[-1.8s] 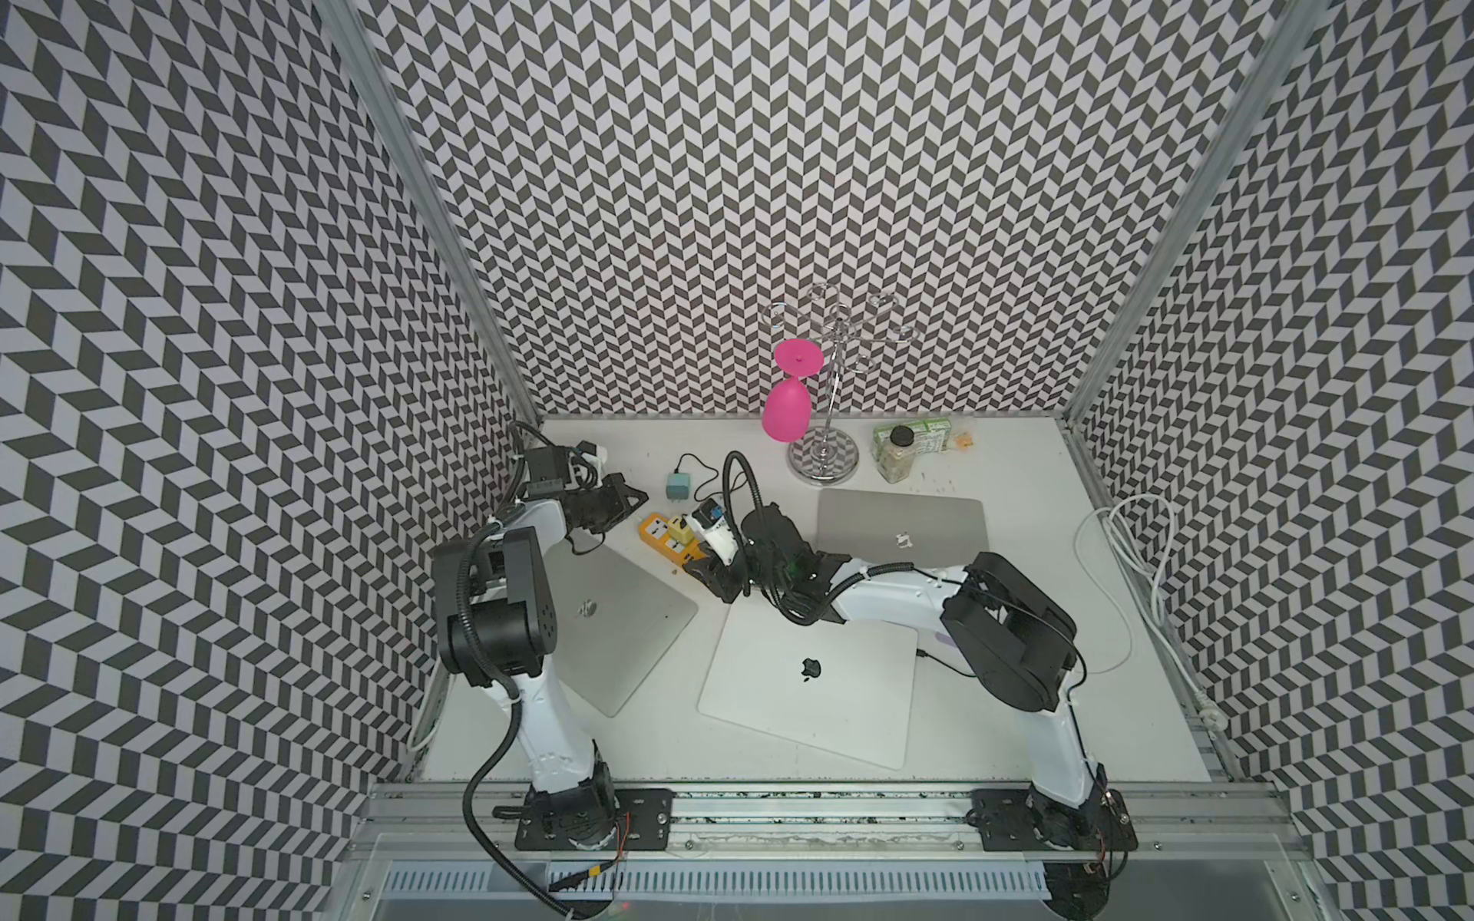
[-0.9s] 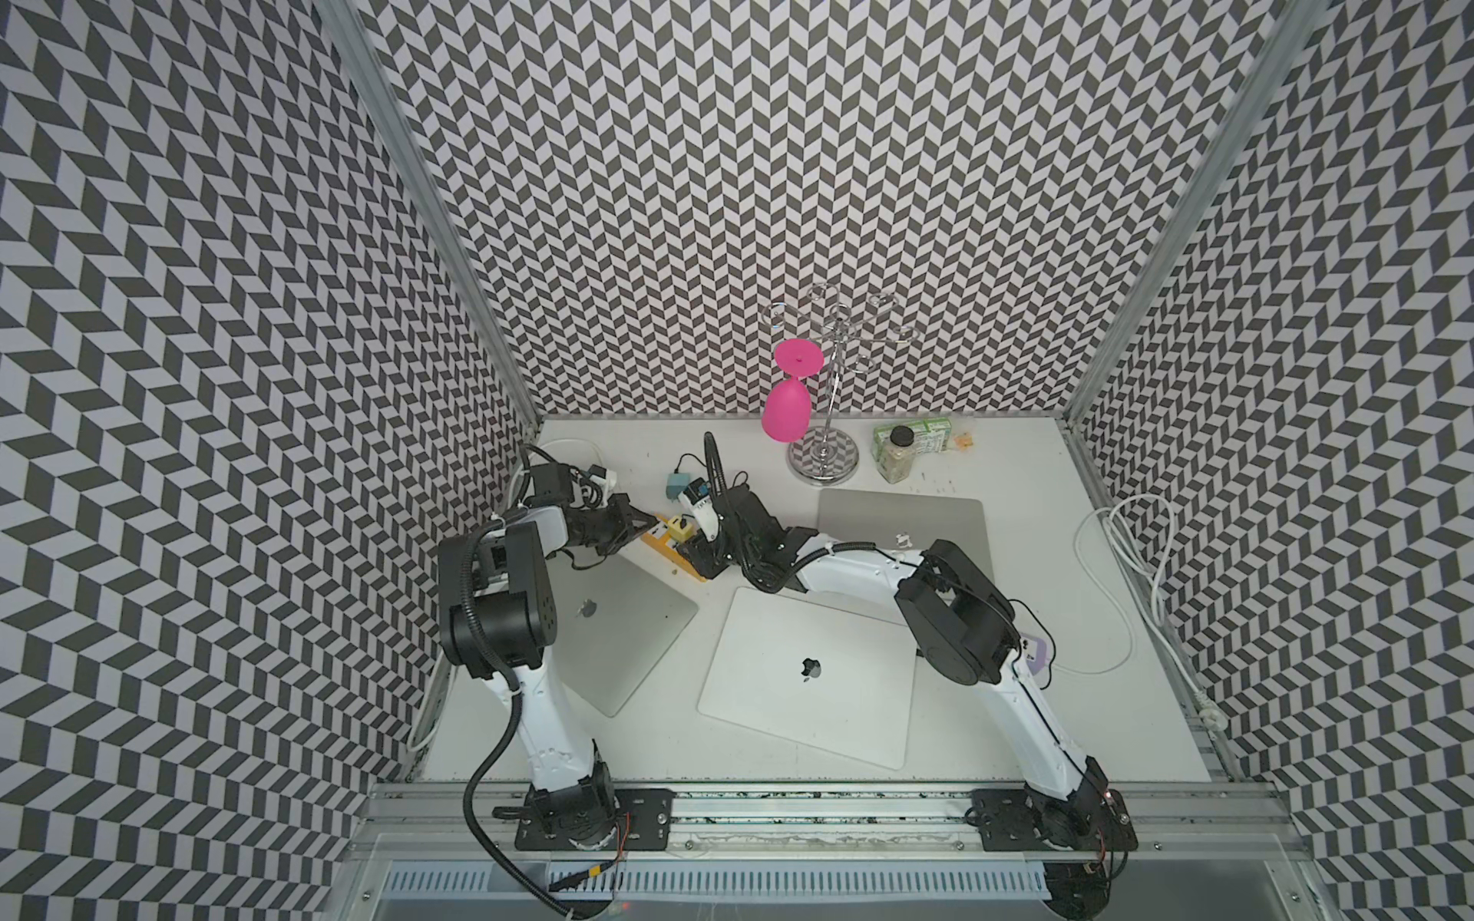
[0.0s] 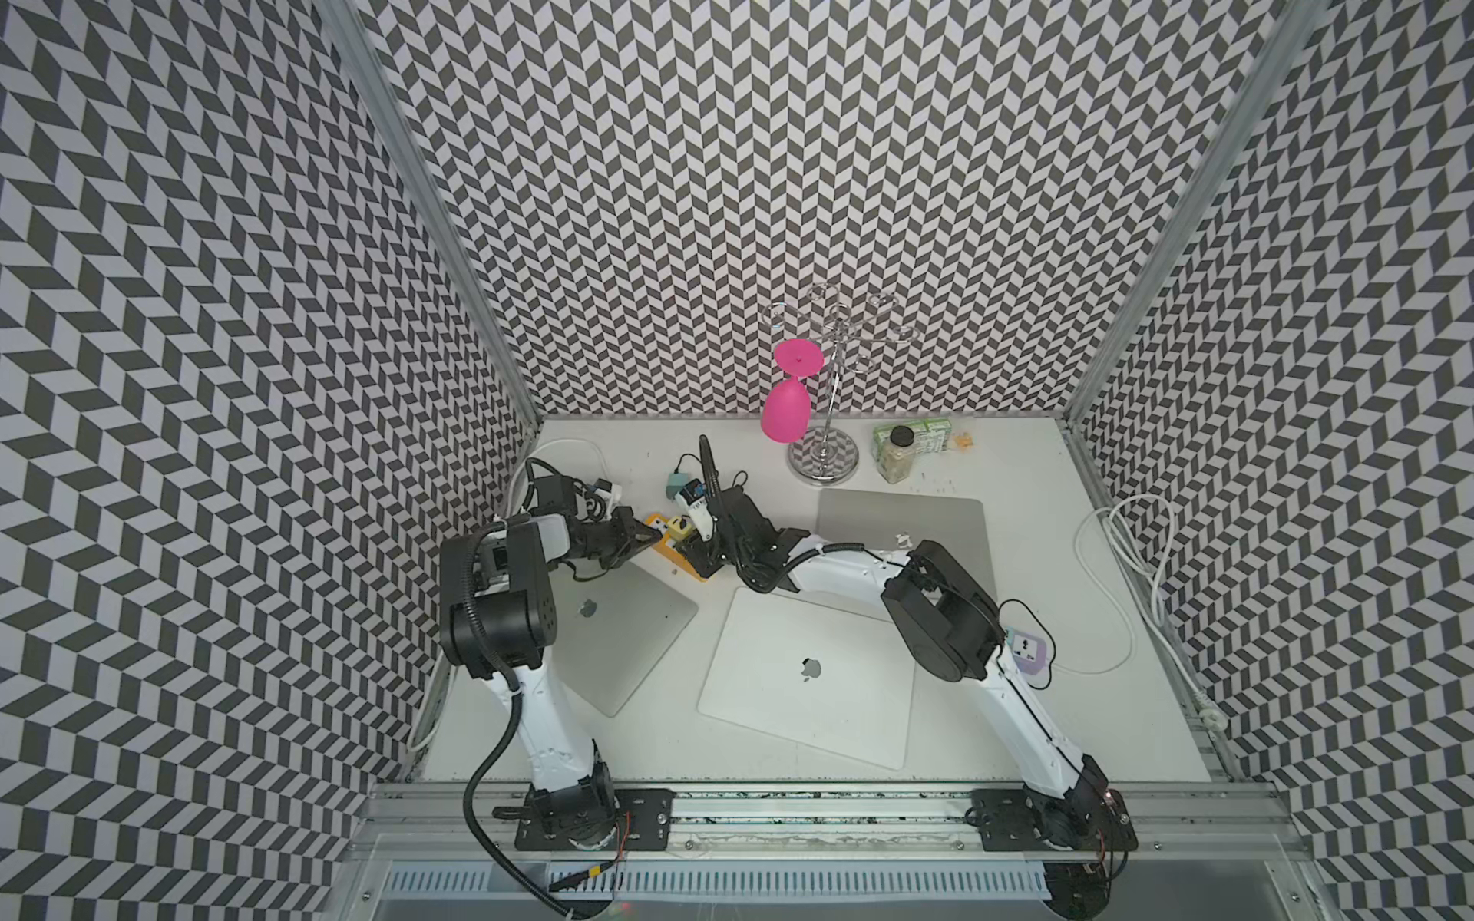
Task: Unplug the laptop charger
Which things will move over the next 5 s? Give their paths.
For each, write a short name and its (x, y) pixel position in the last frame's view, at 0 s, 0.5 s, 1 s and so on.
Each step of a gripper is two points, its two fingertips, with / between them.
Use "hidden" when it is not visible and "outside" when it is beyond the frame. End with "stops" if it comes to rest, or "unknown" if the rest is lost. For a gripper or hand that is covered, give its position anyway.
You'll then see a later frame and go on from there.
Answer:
yellow charger: (684, 532) (684, 532) (684, 532) (684, 532) (683, 529) (684, 519) (695, 504) (721, 512) (719, 519) (721, 527) (723, 532)
robot's right gripper: (676, 546)/(691, 534) (670, 536)/(685, 526) (671, 532)/(682, 524) (671, 533)/(681, 524) (670, 530)/(680, 522) (672, 524)/(682, 517) (691, 503)/(701, 496) (716, 523)/(725, 518) (711, 526)/(720, 524) stops

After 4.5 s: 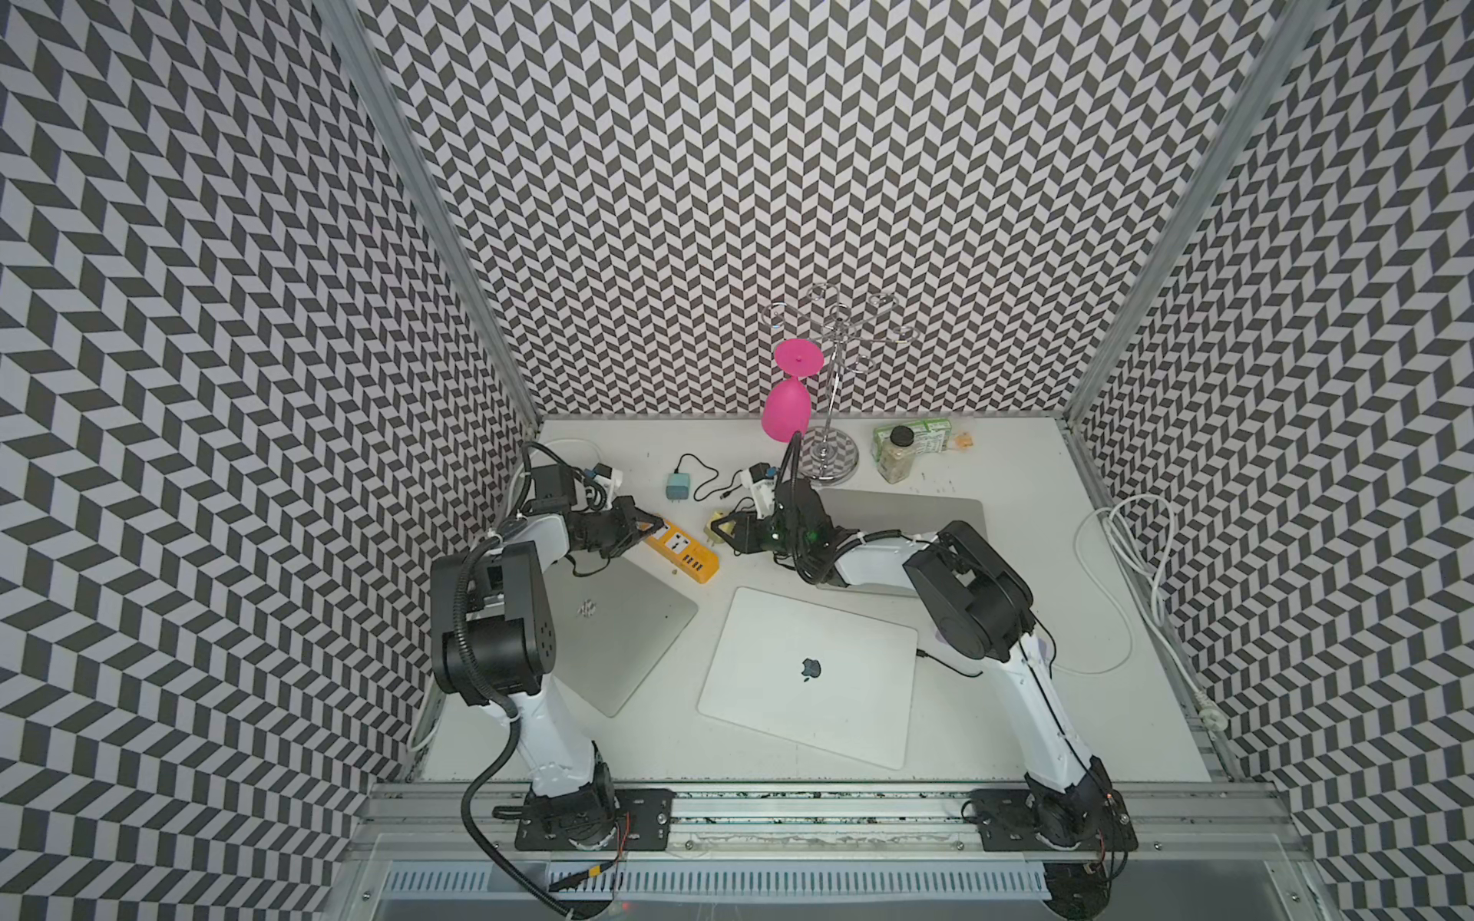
robot's left gripper: (662, 523)/(663, 522) (663, 523)/(664, 522) (663, 523)/(664, 523) (662, 520)/(663, 519) (667, 518)/(668, 518) (695, 514)/(696, 513) (756, 534)/(757, 534) (802, 579)/(802, 579) (843, 638)/(844, 639) (853, 655)/(854, 655) (859, 659)/(859, 660)
robot's right gripper: (712, 525)/(720, 524) (714, 531)/(723, 530) (713, 535)/(727, 536) (718, 534)/(742, 536) (726, 522)/(752, 524) (777, 493)/(805, 493) (855, 537)/(887, 544) (918, 581)/(934, 608) (933, 646)/(941, 677) (934, 643)/(936, 671) (928, 639)/(930, 665)

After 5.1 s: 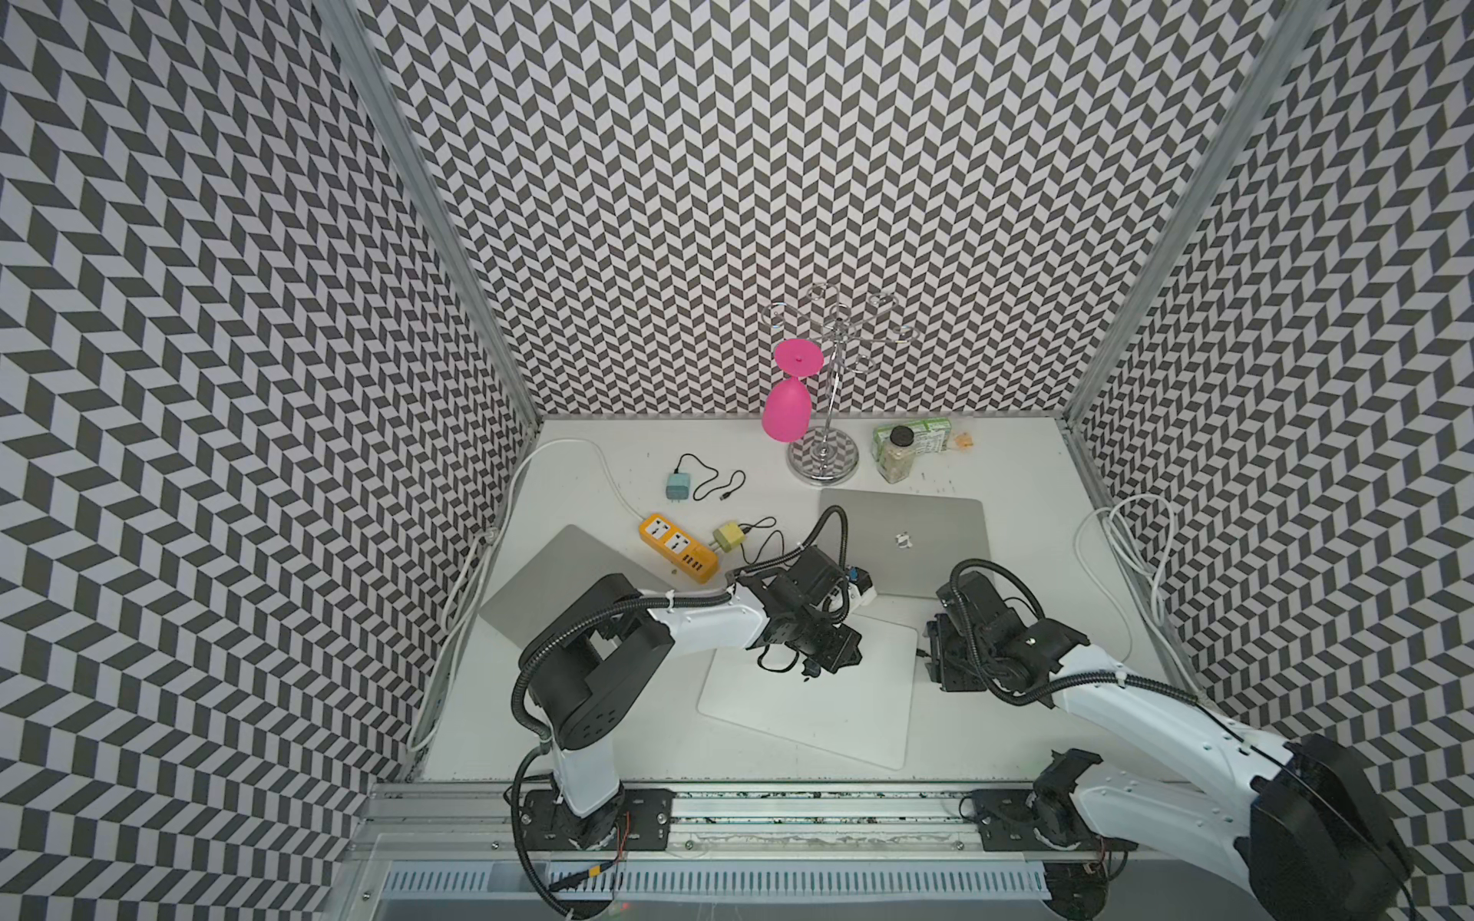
robot's left gripper: (859, 660)/(860, 660) (861, 660)/(862, 661) (861, 660)/(862, 661) (862, 662)/(863, 662) (852, 665)/(853, 666) (854, 670)/(855, 670) (871, 670)/(872, 670) (875, 676)/(876, 677) (879, 676)/(880, 676) stops
robot's right gripper: (927, 638)/(929, 663) (927, 640)/(929, 662) (930, 641)/(933, 664) (919, 627)/(935, 643) (891, 566)/(916, 557) (939, 642)/(950, 620) (941, 694)/(945, 670) (936, 677)/(939, 653) (925, 663)/(928, 641) stops

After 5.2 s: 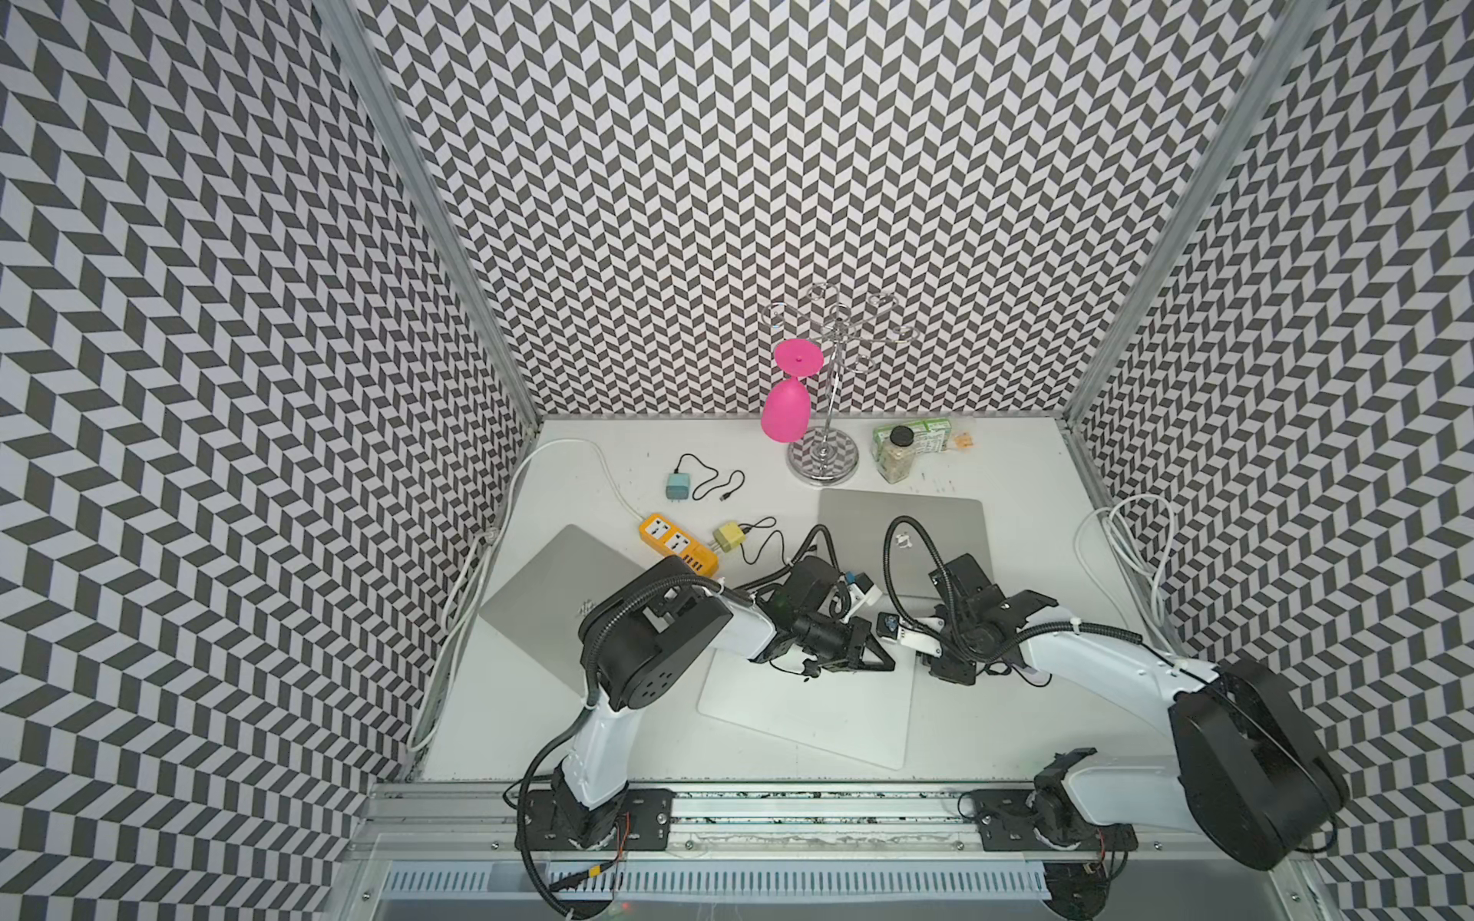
black cable plug: (924, 652) (924, 652) (924, 652) (926, 653) (928, 654) (928, 654) (928, 654) (928, 654) (929, 660) (931, 691) (935, 709)
robot's left gripper: (893, 666)/(894, 666) (894, 664)/(895, 664) (894, 663)/(895, 662) (896, 659)/(897, 659) (897, 659)/(897, 659) (897, 659)/(897, 659) (898, 650)/(899, 650) (913, 626)/(914, 626) (930, 626)/(931, 626) (946, 624)/(947, 624) (950, 622)/(951, 622)
robot's right gripper: (923, 663)/(924, 648) (922, 662)/(923, 649) (922, 657)/(922, 653) (924, 658)/(925, 654) (927, 657)/(927, 653) (926, 654)/(929, 623) (927, 541)/(958, 515) (957, 568)/(1002, 578) (971, 599)/(1026, 624) (979, 605)/(1026, 629) (979, 614)/(1020, 632)

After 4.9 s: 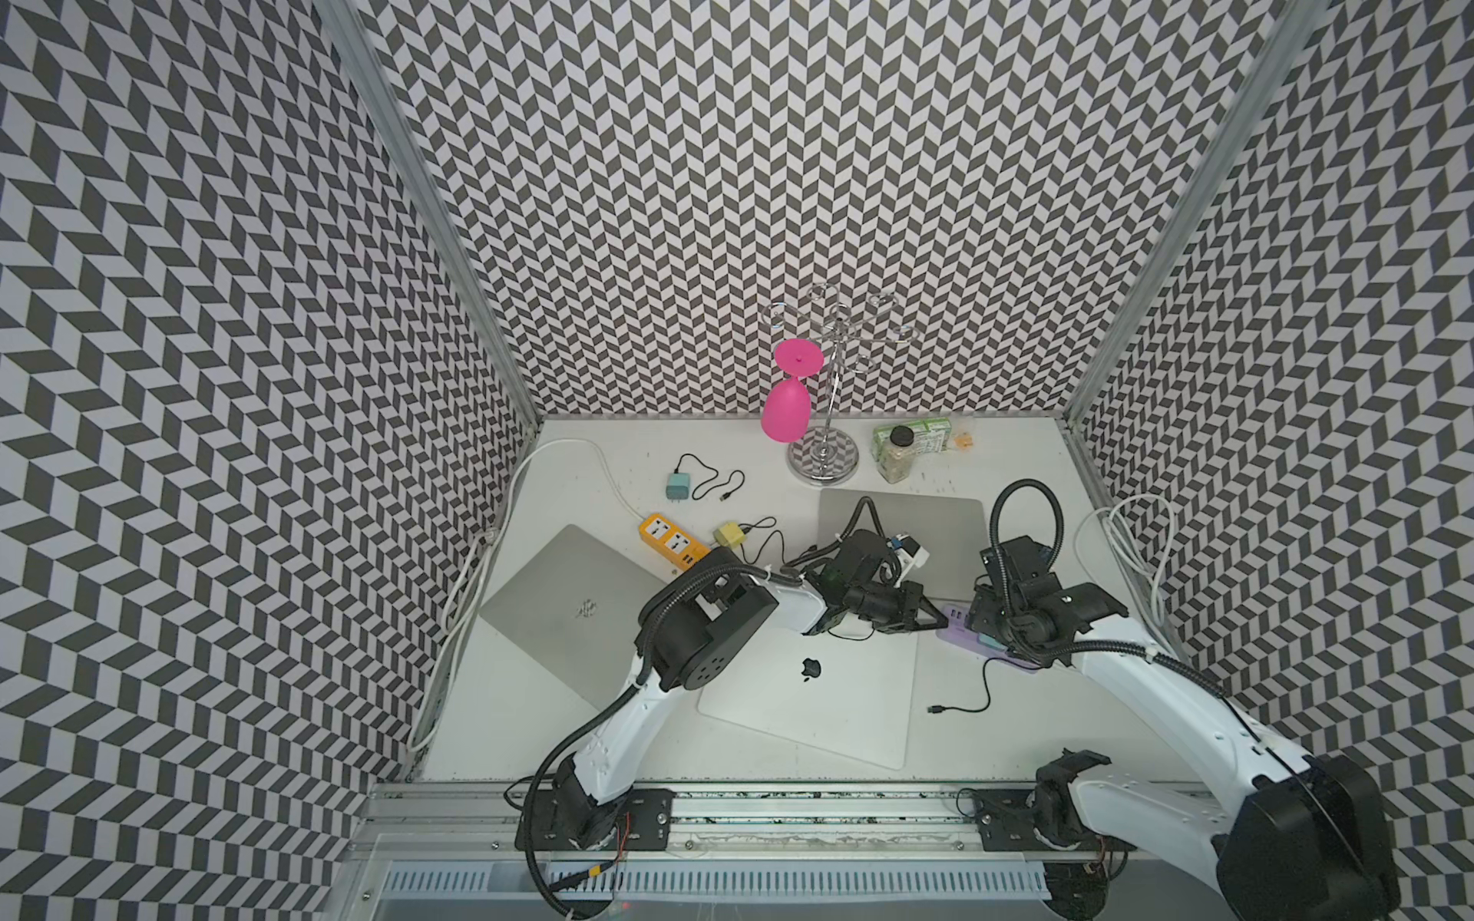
teal charger: (997, 638) hidden hidden hidden hidden hidden hidden hidden hidden hidden (1028, 564)
black cable plug: (935, 709) (935, 709) (935, 709) (935, 709) (935, 709) (935, 709) (936, 709) (942, 705) (955, 688) (971, 663) (978, 665)
robot's left gripper: (948, 623)/(949, 623) (954, 624)/(955, 624) (957, 625)/(958, 625) (959, 627)/(960, 627) (960, 628)/(961, 628) (968, 623)/(969, 623) (966, 624)/(967, 624) (965, 624)/(966, 624) (945, 599)/(946, 599) (924, 589)/(925, 589) (919, 590)/(920, 590)
robot's right gripper: (979, 613)/(1023, 633) (979, 620)/(1016, 636) (981, 627)/(1004, 636) (979, 624)/(1003, 632) (978, 624)/(1002, 631) (979, 623)/(1003, 631) (982, 621)/(1006, 629) (985, 593)/(1009, 602) (1005, 570)/(1030, 580) (1040, 548)/(1065, 557) (1014, 562)/(1038, 569)

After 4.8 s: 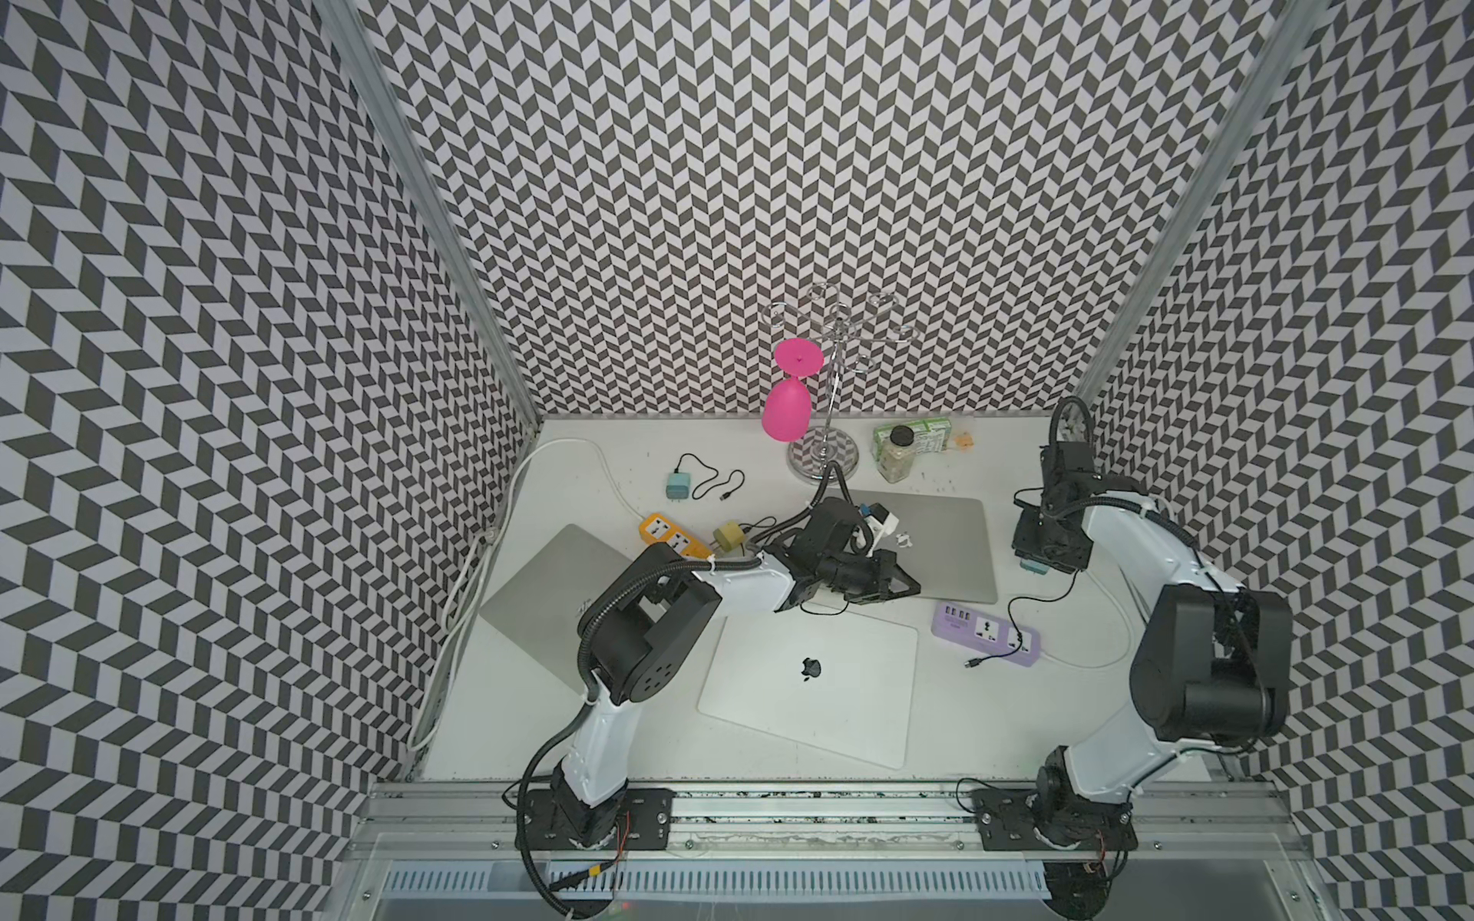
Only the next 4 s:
robot's left gripper: (920, 589)/(921, 589) (915, 586)/(916, 586) (913, 584)/(914, 584) (907, 578)/(907, 577) (829, 525)/(867, 520) (655, 508)/(714, 515) (572, 572)/(632, 562) (584, 516)/(643, 513) unknown
robot's right gripper: (1026, 554)/(1049, 562) (1007, 564)/(1030, 571) (997, 566)/(1028, 575) (998, 550)/(1034, 560) (1019, 478)/(1080, 496) (1013, 528)/(1072, 545) (1007, 542)/(1064, 557) (980, 525)/(1039, 530) unknown

